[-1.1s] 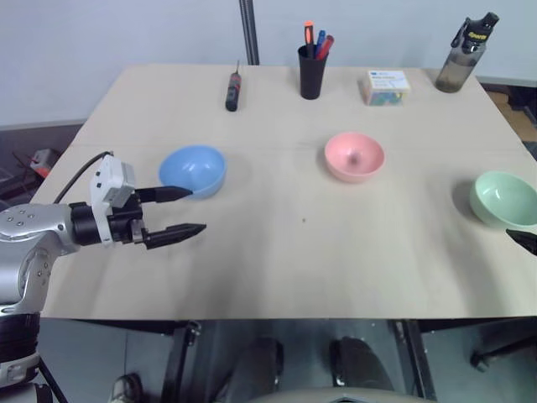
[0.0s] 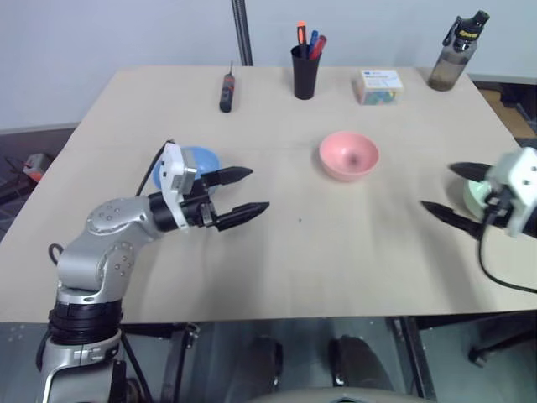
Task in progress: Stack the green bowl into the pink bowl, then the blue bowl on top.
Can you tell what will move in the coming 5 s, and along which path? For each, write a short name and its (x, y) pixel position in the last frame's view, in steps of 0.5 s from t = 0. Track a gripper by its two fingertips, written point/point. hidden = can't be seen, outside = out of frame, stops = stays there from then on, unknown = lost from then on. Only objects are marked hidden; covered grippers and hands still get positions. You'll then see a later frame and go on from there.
pink bowl: (348, 156) (353, 157) (351, 161) (340, 171) (330, 181) (320, 191) (314, 192) (318, 193) stops
green bowl: (498, 197) (505, 199) (502, 196) (501, 195) (505, 196) (508, 198) (505, 194) (477, 183) (354, 159) (319, 188) (319, 188)
left gripper: (253, 170)/(270, 204) (246, 179)/(268, 212) (252, 174)/(276, 207) (267, 175)/(287, 211) (286, 176)/(300, 218) (305, 177)/(312, 225) (308, 166)/(316, 214) (291, 156)/(306, 198) (252, 155)/(275, 187) (222, 157)/(250, 186) (199, 174)/(224, 198)
right gripper: (448, 166)/(420, 202) (363, 152)/(343, 179) (346, 175)/(335, 186) (374, 182)/(360, 192) (428, 181)/(406, 193) (481, 180)/(452, 194) (486, 195)/(469, 204) (459, 193)/(451, 199) (340, 176)/(332, 186) (317, 179)/(304, 208) (350, 145)/(327, 186)

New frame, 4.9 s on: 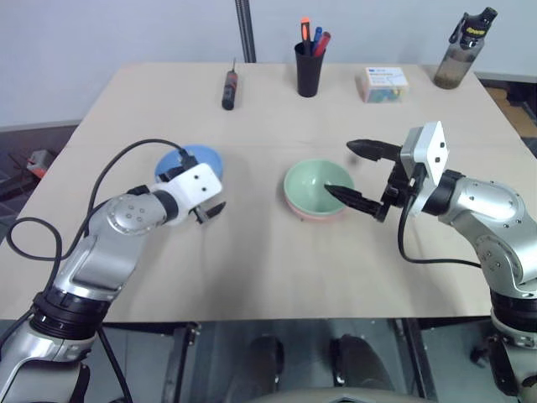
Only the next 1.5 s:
blue bowl: (190, 172) (206, 156) (294, 160) (315, 179)
left gripper: (198, 175)/(227, 202) (204, 172)/(212, 182) (296, 180)/(300, 193) (281, 155)/(288, 180)
right gripper: (346, 144)/(324, 186) (368, 148)/(341, 186) (420, 176)/(386, 208) (411, 189)/(382, 222)

